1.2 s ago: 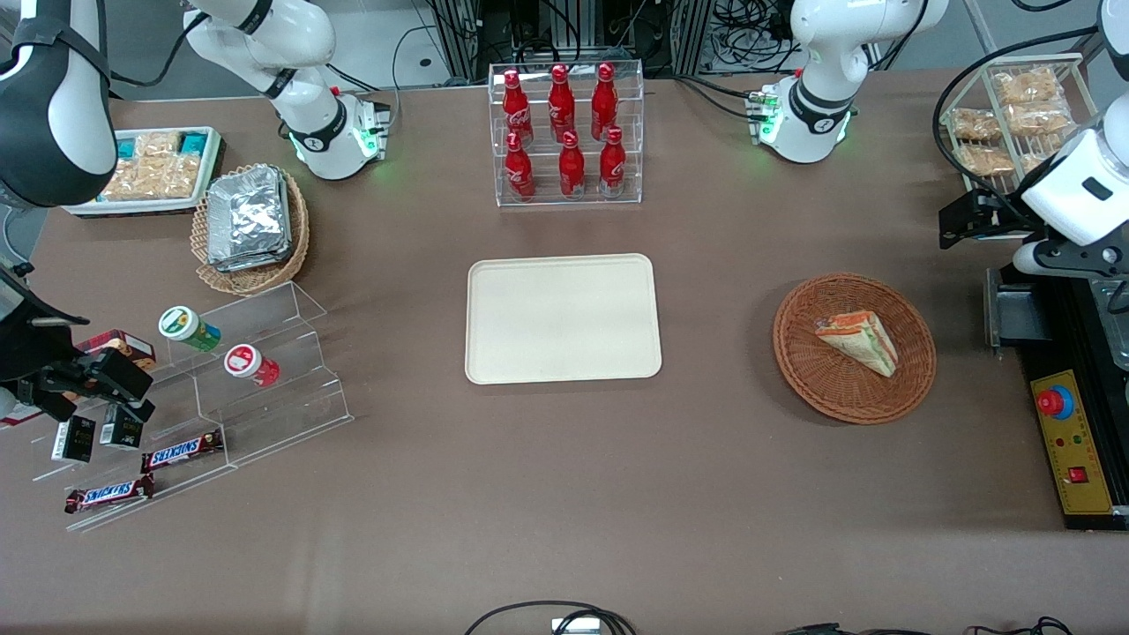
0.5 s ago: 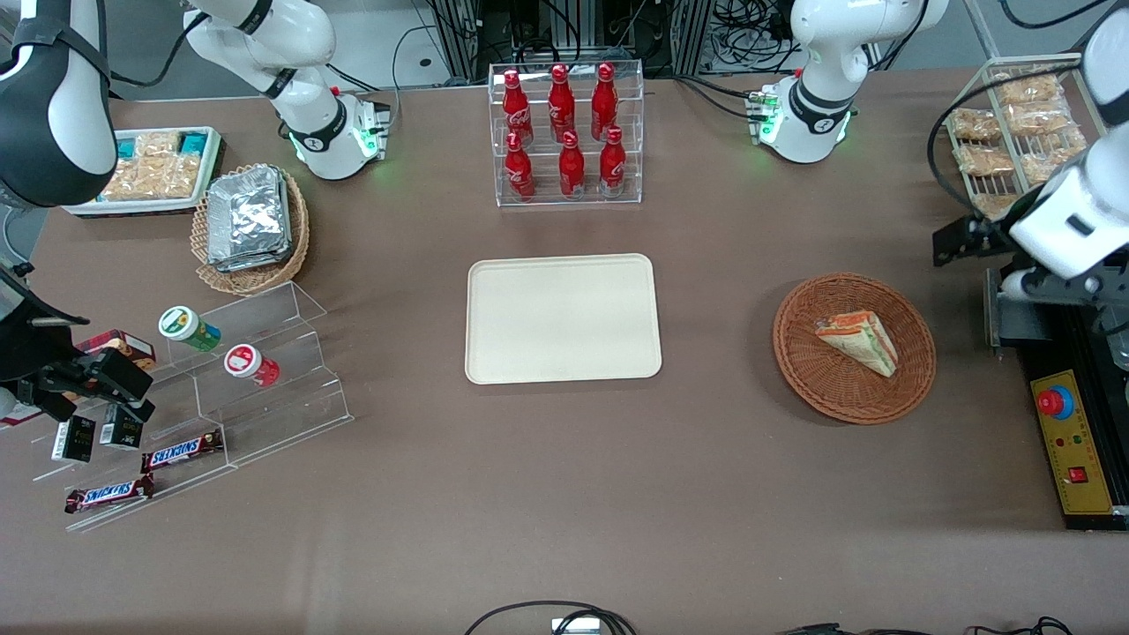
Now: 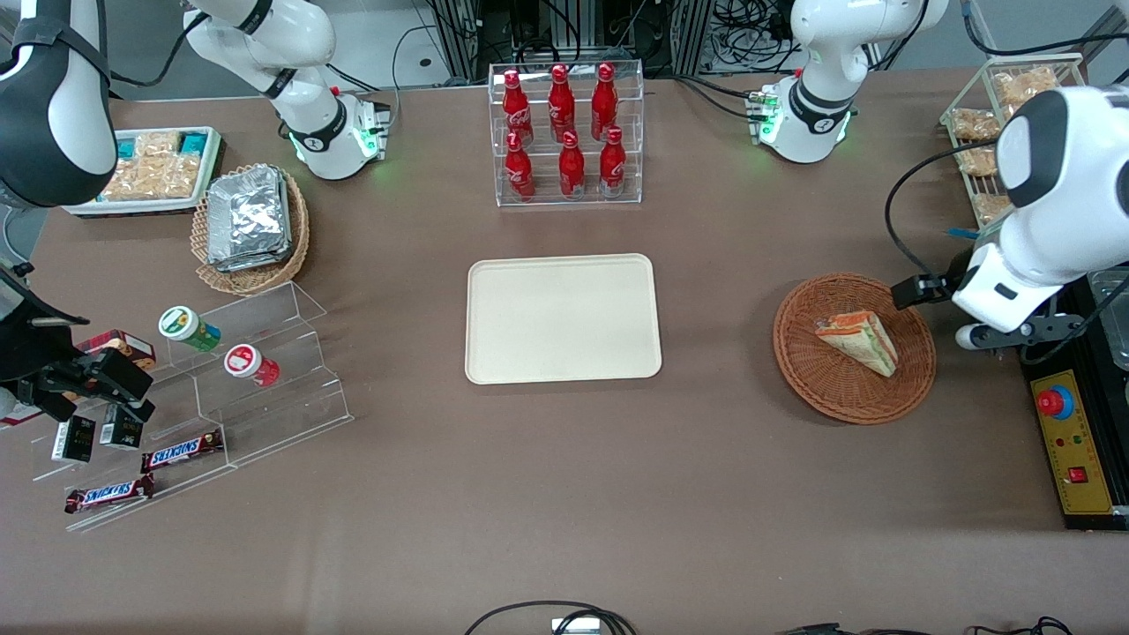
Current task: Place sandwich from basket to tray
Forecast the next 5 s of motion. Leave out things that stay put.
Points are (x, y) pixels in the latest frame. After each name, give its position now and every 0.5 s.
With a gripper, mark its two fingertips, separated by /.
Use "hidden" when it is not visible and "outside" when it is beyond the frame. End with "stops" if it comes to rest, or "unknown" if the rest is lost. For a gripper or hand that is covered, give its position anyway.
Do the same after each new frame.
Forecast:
wrapped triangular sandwich: (859, 340) (859, 340) (859, 340) (859, 340) (859, 340) (860, 340) (862, 340) (867, 339) (870, 334) (806, 337) (737, 332)
gripper: (900, 303)/(961, 295) (883, 321)/(933, 301) (877, 331)/(916, 301) (868, 342)/(901, 308) (858, 349)/(885, 313) (851, 349)/(874, 312) (850, 342)/(862, 325) (859, 337)/(866, 326) (877, 325)/(886, 317) (810, 321)/(821, 316) (724, 304)/(736, 302)

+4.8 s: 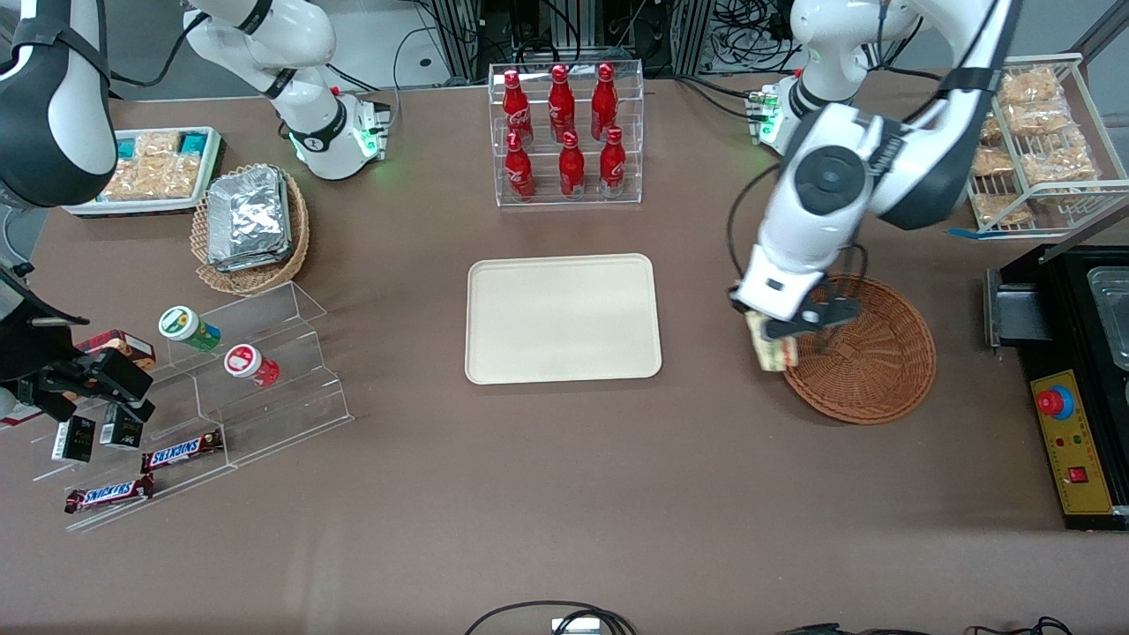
wrapped triangular sandwich: (771, 339) (698, 325) (638, 307) (622, 300) (618, 297) stops
gripper: (760, 312)/(771, 308) (690, 297)/(701, 296) (631, 285)/(642, 286) (615, 284)/(625, 284) (612, 284)/(622, 284) (605, 285)/(629, 285) (593, 307)/(638, 302) (624, 351)/(673, 334) (701, 381)/(749, 351) (742, 382)/(792, 350) (837, 353)/(896, 325)

